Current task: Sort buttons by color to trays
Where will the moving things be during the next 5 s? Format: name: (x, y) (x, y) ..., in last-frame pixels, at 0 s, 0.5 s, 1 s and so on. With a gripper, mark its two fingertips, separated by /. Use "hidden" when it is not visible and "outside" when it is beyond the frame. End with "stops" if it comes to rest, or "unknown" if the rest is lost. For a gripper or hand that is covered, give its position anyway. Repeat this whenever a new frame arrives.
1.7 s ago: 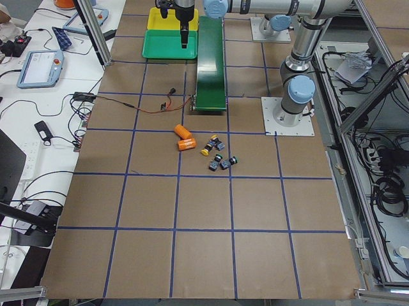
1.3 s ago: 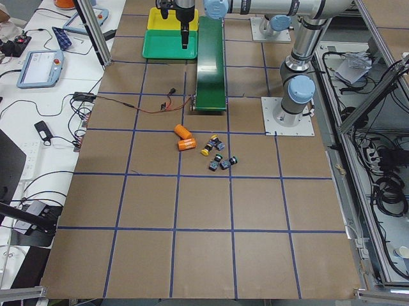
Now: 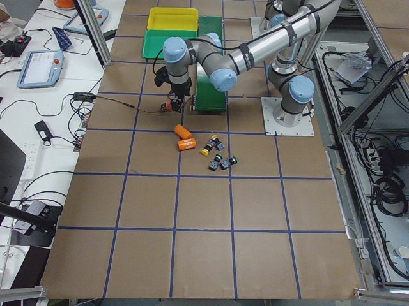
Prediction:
plain orange cylinder: (183, 132) (184, 132) (184, 131) (189, 121) (195, 105) (201, 93) (207, 89) (211, 85) (212, 84) hidden hidden
robot's left gripper: (180, 112)/(188, 97) (179, 130)/(191, 118) (183, 138)/(195, 127) (183, 137)/(191, 132) (188, 120)/(196, 116) (197, 92)/(206, 91) (202, 87)/(211, 87) (202, 86)/(217, 86) (195, 93)/(211, 91) (195, 121)/(208, 112) (194, 139)/(200, 124)

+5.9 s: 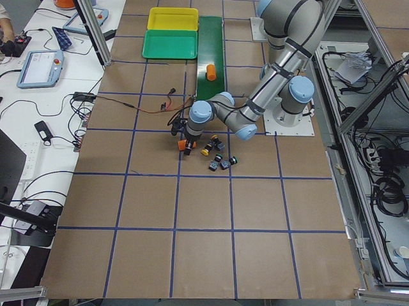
plain orange cylinder: (211, 72) hidden hidden hidden (211, 63) hidden hidden hidden hidden hidden hidden
orange cylinder with white print: (187, 144) (186, 132) (186, 120) (187, 106) (196, 81) (203, 78) (208, 79) (210, 80) (210, 77) (210, 75) (210, 72)
robot's left gripper: (187, 152)/(191, 137) (183, 152)/(186, 143) (178, 139)/(182, 132) (182, 109)/(188, 103) (191, 83)/(199, 79) (199, 76)/(208, 75) (205, 81)/(214, 80) (199, 83)/(215, 82) (192, 99)/(208, 96) (195, 125)/(211, 120) (197, 145)/(213, 139)

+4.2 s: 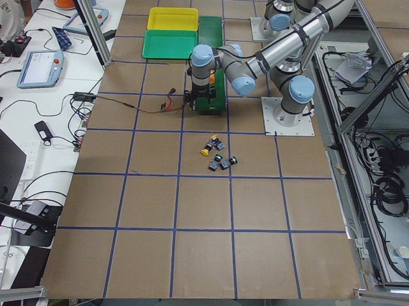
plain orange cylinder: hidden hidden hidden (211, 48) (211, 47) (211, 45) (211, 43) (211, 41) (211, 39) (211, 37) (211, 35)
orange cylinder with white print: (210, 76) (210, 74) (210, 71) (210, 69) (210, 66) (210, 64) (210, 62) (210, 60) (210, 58) (210, 56) (210, 54)
yellow push button: (208, 149) (208, 149) (208, 149) (208, 148) (208, 148) (208, 148) (208, 148) (208, 147) (206, 128) (203, 110) (202, 91)
robot's left gripper: (192, 108)/(209, 105) (195, 135)/(212, 129) (198, 149)/(214, 142) (200, 151)/(216, 144) (201, 151)/(216, 144) (200, 152)/(216, 145) (200, 153)/(215, 147) (204, 151)/(211, 149) (203, 146)/(209, 144) (197, 122)/(203, 121) (199, 93)/(205, 92)

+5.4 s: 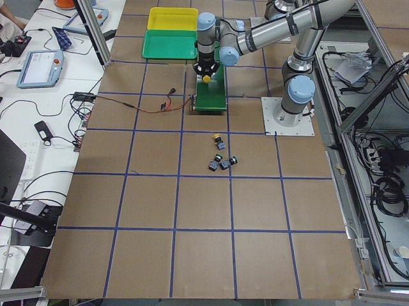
yellow push button: (206, 76) (208, 76) (209, 75) (209, 73) (210, 70) (210, 68) (210, 65) (210, 63) hidden hidden hidden
yellow push button: (219, 142) (219, 142) (219, 142) (219, 142) (219, 142) (219, 142) (217, 141) (215, 139) (213, 116) (210, 92) (208, 73)
robot's left gripper: (204, 79)/(210, 78) (207, 77)/(215, 76) (202, 89)/(216, 84) (200, 119)/(215, 112) (207, 141)/(221, 132) (211, 144)/(225, 136) (214, 144)/(221, 140) (210, 139)/(215, 137) (196, 110)/(202, 109) (199, 85)/(205, 85) (206, 73)/(212, 73)

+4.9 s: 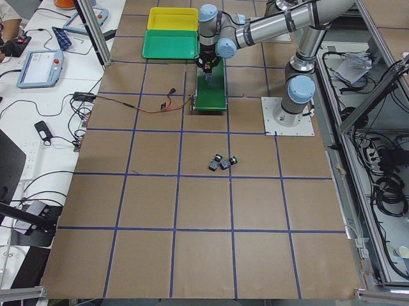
plain orange cylinder: hidden (210, 13) (209, 12) (208, 11) (209, 10) (212, 9) (214, 7) stops
yellow push button: hidden hidden hidden (210, 50) (210, 49) (210, 47) (210, 45) (210, 43) (209, 40) (203, 30) (198, 21)
yellow push button: (208, 73) (208, 75) (208, 73) (208, 71) (208, 68) (208, 66) (208, 64) (208, 62) (208, 61) hidden hidden
green push button: (215, 163) (215, 163) (215, 163) (215, 163) (215, 163) (215, 163) (213, 163) (207, 159) (199, 144) (202, 119) (205, 94)
robot's left gripper: (205, 73)/(211, 73) (203, 79)/(215, 76) (196, 105)/(210, 97) (202, 139)/(217, 129) (208, 156)/(224, 148) (208, 164)/(224, 156) (205, 166)/(220, 158) (204, 161)/(213, 158) (193, 142)/(204, 139) (191, 109)/(201, 106) (198, 84)/(208, 82)
robot's right gripper: outside outside outside (207, 0)/outside (204, 6)/(218, 4) (203, 17)/(217, 15) (201, 30)/(215, 29) (201, 37)/(215, 35) (202, 38)/(215, 36) (208, 41)/(216, 39) (202, 34)/(207, 33)

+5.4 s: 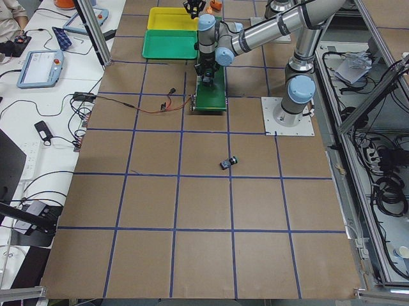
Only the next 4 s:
yellow push button: (194, 14) (192, 17) (190, 20) stops
yellow push button: hidden hidden hidden (208, 48) (208, 46) (208, 44) (208, 42) (208, 40) (208, 38)
green push button: (207, 76) hidden hidden hidden (208, 71) (208, 69) (208, 67) (208, 64) (208, 62)
robot's left gripper: (203, 80)/(212, 78) (201, 85)/(213, 80) (200, 107)/(215, 101) (211, 139)/(225, 128) (221, 155)/(229, 140) (228, 164)/(230, 148) (229, 169)/(230, 156) (230, 166)/(230, 161) (231, 171)/(231, 157)
robot's right gripper: (193, 21)/(198, 20) (189, 14)/(193, 13) (184, 13)/(192, 11) (182, 10)/(194, 7) (185, 1)/outside outside (203, 11)/(217, 8) (200, 23)/(213, 20) (199, 29)/(212, 25)

